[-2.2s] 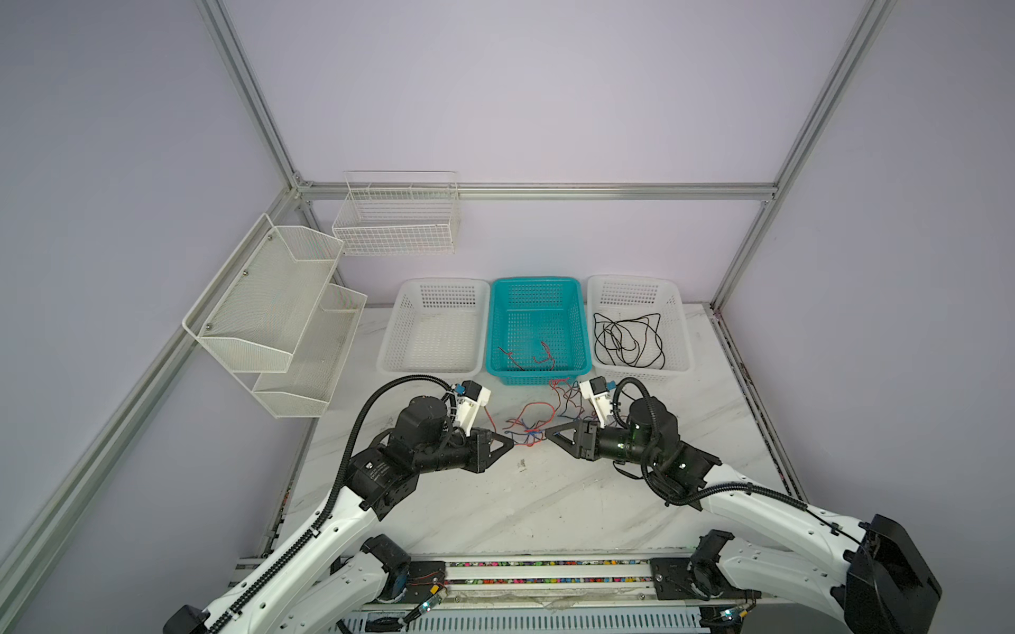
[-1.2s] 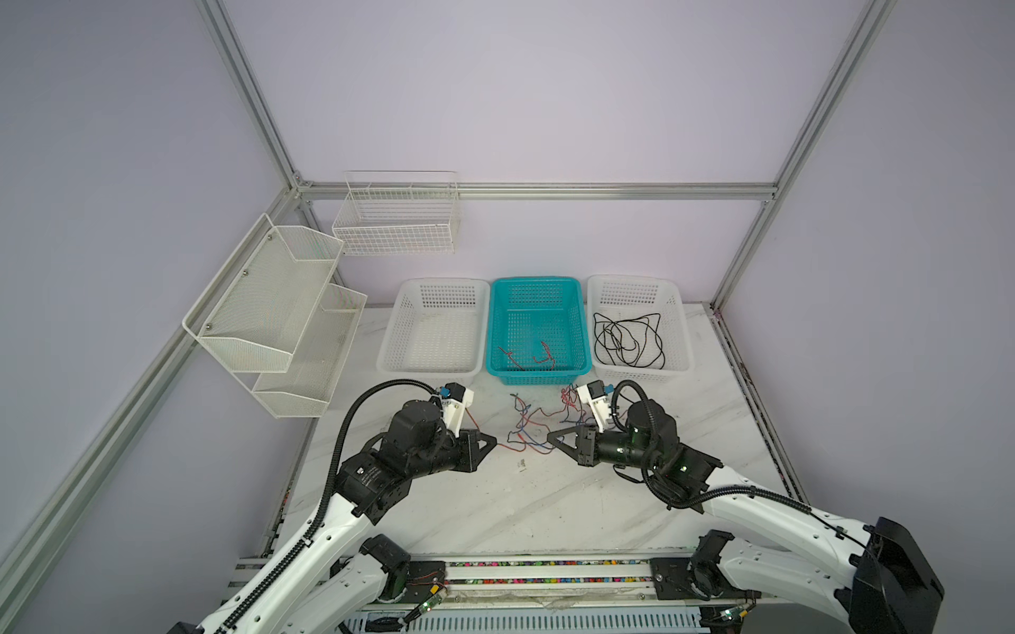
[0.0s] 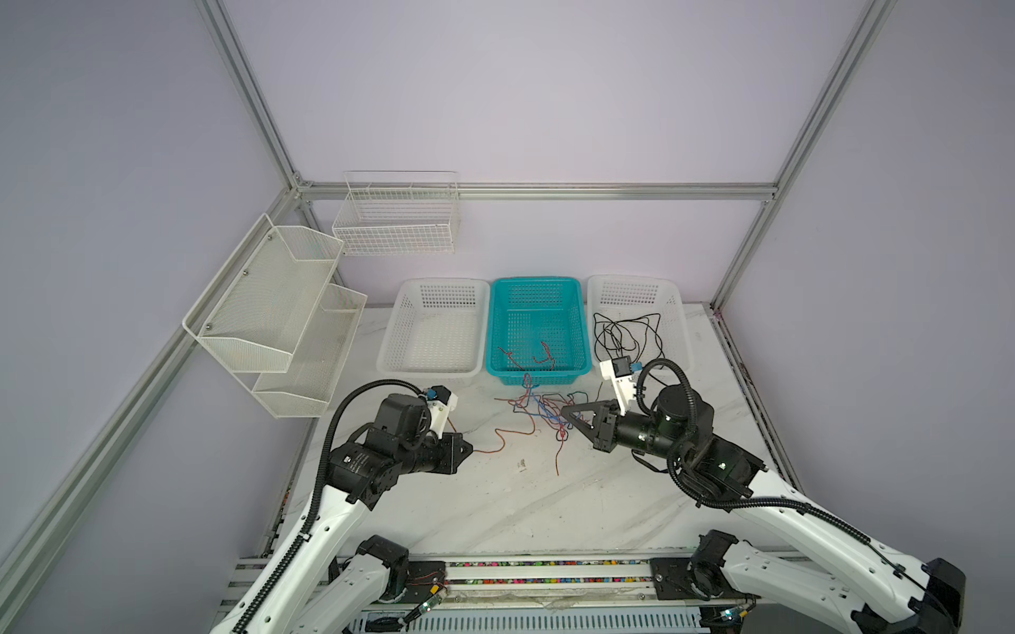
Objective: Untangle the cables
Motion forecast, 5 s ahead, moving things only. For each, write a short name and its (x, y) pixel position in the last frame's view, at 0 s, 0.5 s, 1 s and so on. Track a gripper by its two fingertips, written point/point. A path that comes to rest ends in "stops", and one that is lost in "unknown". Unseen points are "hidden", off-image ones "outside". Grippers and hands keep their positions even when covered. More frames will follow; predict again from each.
red cable: (503, 426) (509, 431) (508, 437) (508, 410) (526, 353) (539, 338) (547, 351) stops
blue cable: (544, 403) (553, 401) (567, 395) (576, 392) (589, 400) (598, 407) stops
red cable: (546, 412) (548, 406) (561, 407) (566, 406) stops
red cable: (557, 425) (554, 416) (565, 413) (573, 417) (580, 420) stops
blue cable: (555, 409) (559, 410) (569, 411) (574, 410) stops
robot's left gripper: (471, 449)/(472, 449) (487, 458)/(488, 458) (483, 453)/(484, 454) (483, 433)/(483, 433) (496, 352)/(497, 353) (519, 339)/(520, 339) (526, 346)/(538, 344) (522, 338)/(543, 336) (531, 398)/(552, 393) (540, 396)/(554, 390) (550, 397)/(553, 396)
robot's right gripper: (563, 411)/(564, 411) (563, 400)/(564, 399) (590, 380)/(591, 380) (601, 385)/(601, 386) (626, 407)/(627, 407) (635, 418)/(636, 417) (637, 421)/(637, 420) (639, 417)/(639, 416) stops

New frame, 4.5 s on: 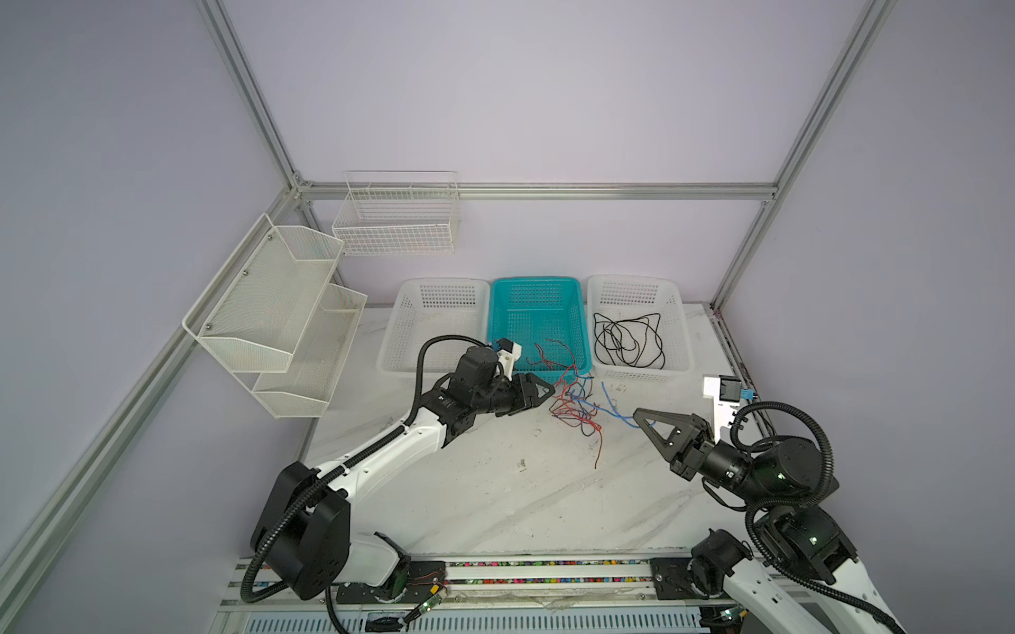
blue cable: (598, 401) (599, 403) (595, 403) (590, 404) (580, 401) (573, 398) (575, 398) (577, 398) (566, 395) (549, 390) (536, 388)
red cable: (571, 406) (571, 406) (573, 406) (572, 410) (571, 421) (571, 436) (564, 450) (557, 464) (560, 468) stops
red cable: (584, 422) (584, 423) (580, 424) (576, 428) (572, 439) (573, 454) (567, 467) (561, 480) (565, 482) stops
blue cable: (580, 407) (580, 407) (580, 405) (578, 409) (576, 419) (574, 432) (567, 442) (560, 452) stops
robot's left gripper: (540, 396)/(554, 390) (550, 397)/(553, 396) (552, 397)/(553, 397) (553, 407)/(553, 407) (551, 419)/(551, 419) (554, 439)/(554, 439) (546, 456)/(547, 457) (537, 466)/(537, 467) stops
robot's right gripper: (635, 412)/(635, 411) (636, 413)/(636, 412) (632, 414)/(633, 414) (614, 410)/(614, 410) (604, 403)/(605, 402) (591, 383)/(592, 383) (587, 373)/(588, 373) (606, 364)/(607, 364) (595, 357)/(595, 357) (574, 352)/(574, 352) (550, 334)/(550, 335)

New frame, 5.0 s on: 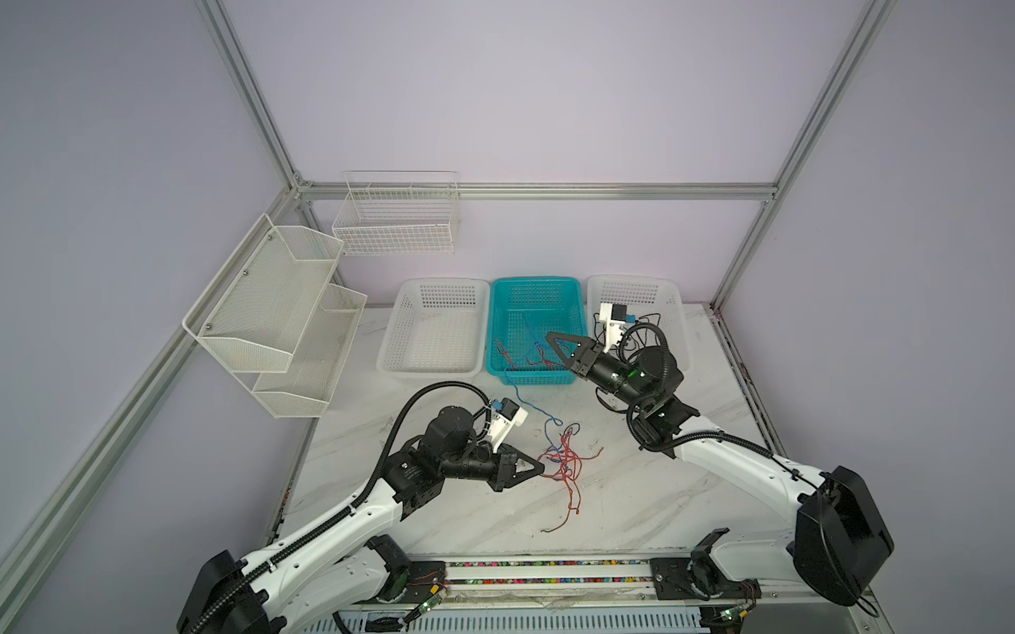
blue cable: (536, 388) (549, 357) (546, 360) (533, 415) (528, 368) (499, 328) (452, 316) (439, 325) (437, 329) (437, 333) (441, 338)
red cable: (565, 463) (565, 450) (561, 442) (561, 439) (536, 438) (512, 439) (499, 439) (497, 437) (496, 437) (502, 439) (511, 441)
red cable: (571, 477) (574, 464) (573, 453) (573, 453) (550, 452) (522, 453) (500, 453) (498, 450) (498, 450) (504, 451) (516, 452)
blue cable: (560, 447) (561, 435) (561, 428) (565, 431) (540, 424) (518, 423) (504, 426) (500, 425) (500, 425) (505, 427) (517, 429)
robot's left gripper: (543, 469)/(543, 469) (540, 460)/(541, 460) (538, 450)/(539, 451) (537, 450)/(538, 450) (517, 446)/(518, 446) (483, 452)/(484, 452) (475, 451)/(476, 451) (475, 450)/(476, 450) (475, 450)/(475, 450) (480, 453)/(480, 453) (489, 455)/(489, 456)
robot's right gripper: (550, 334)/(550, 335) (572, 309)/(572, 310) (571, 318)/(571, 318) (551, 370)/(551, 370) (571, 323)/(571, 323) (510, 288)/(511, 288) (457, 279)/(458, 280) (439, 293)/(439, 293) (439, 306)/(446, 306) (486, 298)/(503, 293) (543, 389)/(556, 384)

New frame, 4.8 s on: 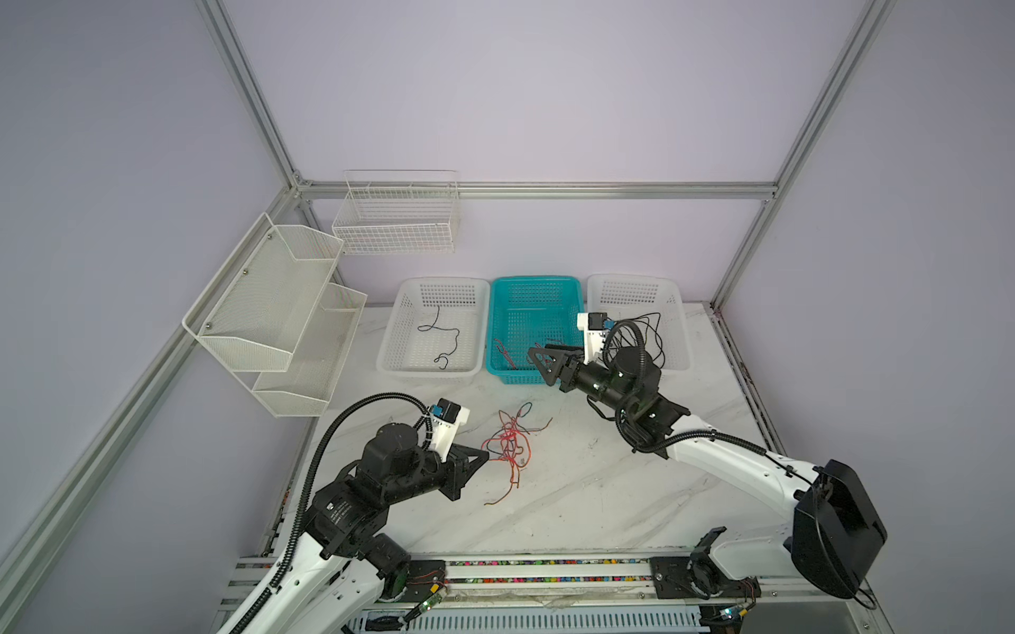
red cable: (509, 441) (514, 441) (519, 448) (523, 451) (515, 450) (497, 451) (507, 449) (522, 448) (538, 443) stops
red cable: (514, 452) (519, 452) (524, 462) (533, 461) (541, 449) (554, 441) (558, 429) (567, 414) (597, 391) (624, 397) (596, 428)
blue cable: (512, 430) (524, 428) (525, 452) (538, 456) (555, 444) (568, 439) (574, 417) (578, 397) (607, 376) (651, 373) (610, 403)
robot's left gripper: (488, 456)/(488, 456) (492, 452)/(492, 453) (499, 457)/(500, 457) (503, 455)/(503, 456) (493, 453)/(493, 453) (451, 436)/(452, 436) (469, 433)/(470, 433) (483, 437)/(484, 437) (488, 443)/(488, 443) (489, 445)/(489, 445) (498, 438)/(498, 438)
robot's right gripper: (529, 352)/(545, 348) (548, 422)/(557, 418) (542, 425)/(549, 428) (532, 430)/(537, 435) (537, 432)/(538, 432) (555, 435)/(555, 435) (554, 422)/(555, 422) (552, 404)/(553, 404) (596, 372)/(597, 371) (623, 383)/(623, 383) (583, 425)/(583, 424)

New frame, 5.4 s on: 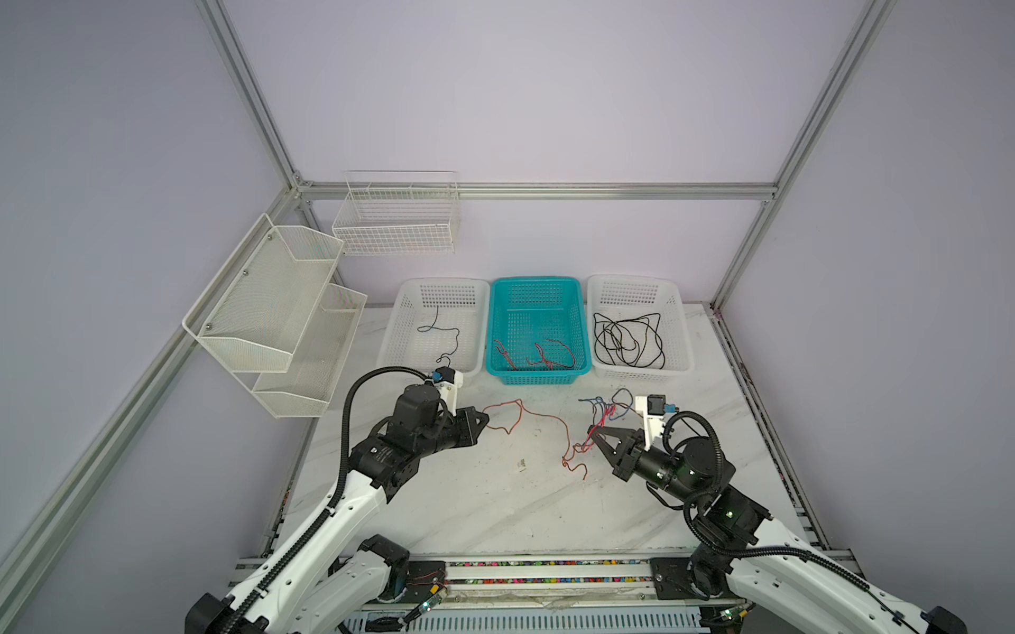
red cable: (531, 426) (533, 424) (534, 422) (535, 403) (534, 390) (540, 356) (540, 348) (543, 330) (549, 335) (550, 321) (546, 322)
red cable: (593, 436) (585, 436) (577, 436) (572, 425) (574, 435) (591, 439) (599, 444) (598, 447) stops
blue cable: (607, 411) (599, 413) (590, 415) (584, 402) (587, 415) (605, 419) stops
robot's left gripper: (487, 418)/(488, 418) (486, 401)/(487, 401) (494, 411)/(495, 410) (504, 396)/(505, 396) (499, 377)/(500, 376) (504, 355)/(504, 355) (504, 345)/(504, 345) (518, 311)/(519, 311) (525, 322)/(526, 322) (525, 305)/(525, 304) (519, 281)/(520, 281)
robot's right gripper: (590, 430)/(590, 430) (587, 439)/(588, 439) (577, 437)/(578, 437) (565, 421)/(565, 420) (574, 437)/(575, 436) (583, 438)/(584, 438) (599, 436)/(599, 436) (592, 439)/(593, 439) (586, 443)/(587, 443) stops

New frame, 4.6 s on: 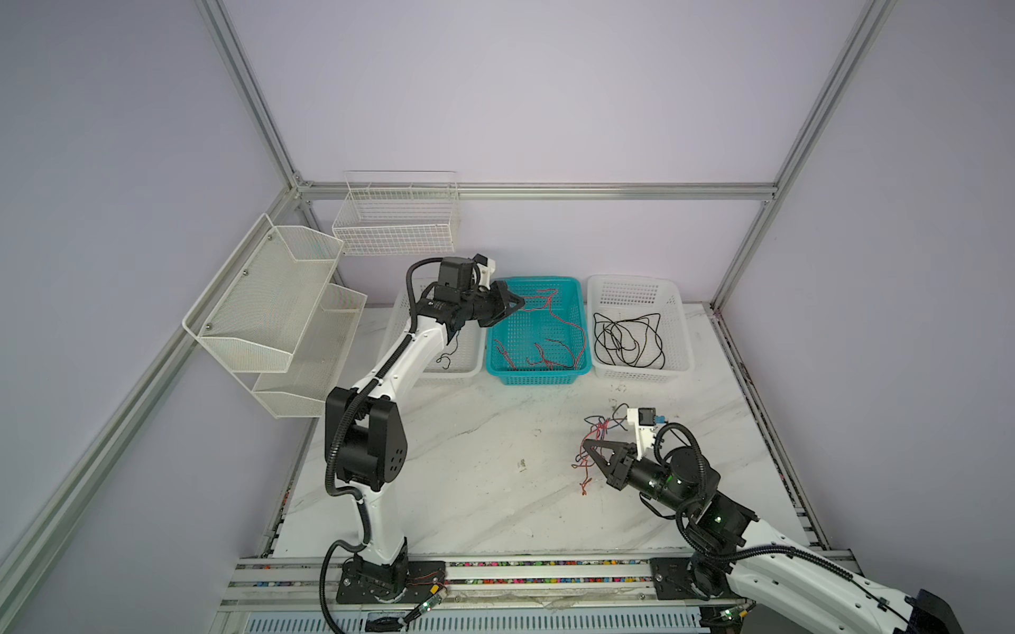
red cable: (592, 449) (592, 449) (590, 446) (581, 447) (568, 455) (557, 468) (555, 466) (556, 469) (547, 472) (521, 470) (519, 475)
blue cable: (604, 426) (604, 426) (602, 424) (592, 423) (576, 426) (563, 437) (558, 437) (558, 440) (554, 446) (538, 451) (546, 456)
robot's left gripper: (524, 302)/(524, 301) (518, 285)/(519, 284) (512, 311)/(521, 307) (509, 309)/(527, 305) (527, 392)/(546, 392) (530, 436)/(542, 438) (545, 455)/(553, 456) (552, 458)/(553, 458) (529, 459)/(529, 459) (501, 464)/(502, 464) (502, 467)/(503, 467)
robot's right gripper: (585, 444)/(585, 444) (584, 445)/(585, 444) (583, 441)/(583, 440) (580, 437)/(581, 437) (565, 451)/(565, 451) (552, 466)/(552, 465) (551, 465)/(551, 465) (551, 466)/(551, 465) (560, 466)/(560, 465) (559, 461)/(563, 455) (544, 431)/(555, 431)

